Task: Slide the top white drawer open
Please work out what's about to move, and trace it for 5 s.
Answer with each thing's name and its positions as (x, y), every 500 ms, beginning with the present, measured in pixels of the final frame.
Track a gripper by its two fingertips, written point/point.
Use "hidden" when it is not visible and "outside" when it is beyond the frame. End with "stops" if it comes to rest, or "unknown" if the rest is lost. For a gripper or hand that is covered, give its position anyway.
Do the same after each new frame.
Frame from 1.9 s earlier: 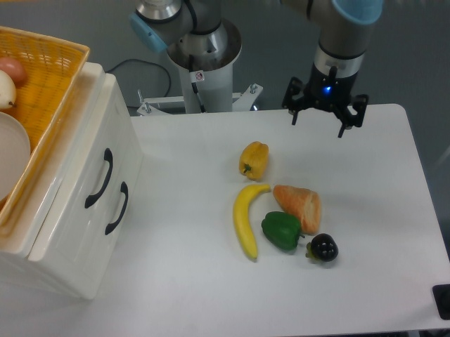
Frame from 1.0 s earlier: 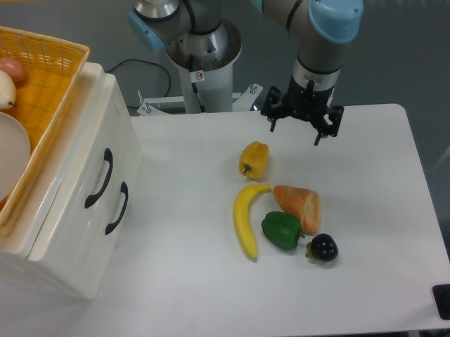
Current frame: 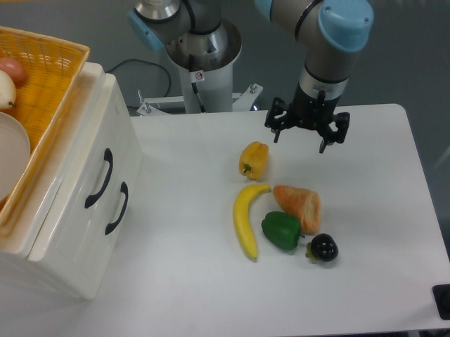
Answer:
gripper: (322, 148)/(280, 139) (304, 153)/(263, 147) (262, 169)/(220, 163) (229, 179)/(188, 173) (199, 183)/(158, 176) (180, 181)/(139, 175) (165, 182)/(124, 174) (158, 183)/(116, 174) (157, 184)/(116, 175) (154, 184)/(113, 175) (154, 186)/(113, 177)

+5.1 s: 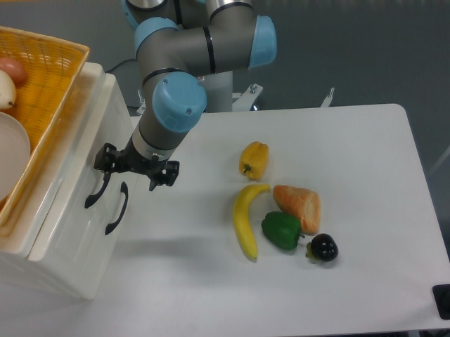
white drawer with black handle: (44, 173) (44, 173) (44, 173) (44, 173) (46, 173) (53, 174) (63, 176) (76, 178) (89, 179) (105, 181) (110, 182)
gripper: (154, 186)/(113, 177) (152, 186)/(111, 176) (152, 186)/(111, 176) (153, 187)/(112, 177) (154, 187)/(113, 178) (161, 186)/(120, 178) (172, 187)/(131, 180) (185, 188)/(145, 182) (200, 188)/(160, 184) (217, 187)/(178, 184) (219, 187)/(180, 185)

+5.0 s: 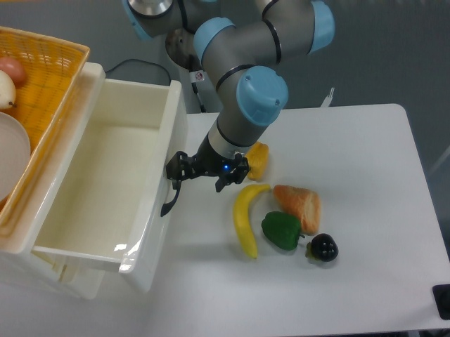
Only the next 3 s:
gripper: (219, 187)/(180, 185) (222, 186)/(182, 184) (223, 190)/(185, 189) (228, 188)/(190, 187) (239, 183)/(200, 182) (280, 171)/(238, 165) (297, 170)/(256, 157)

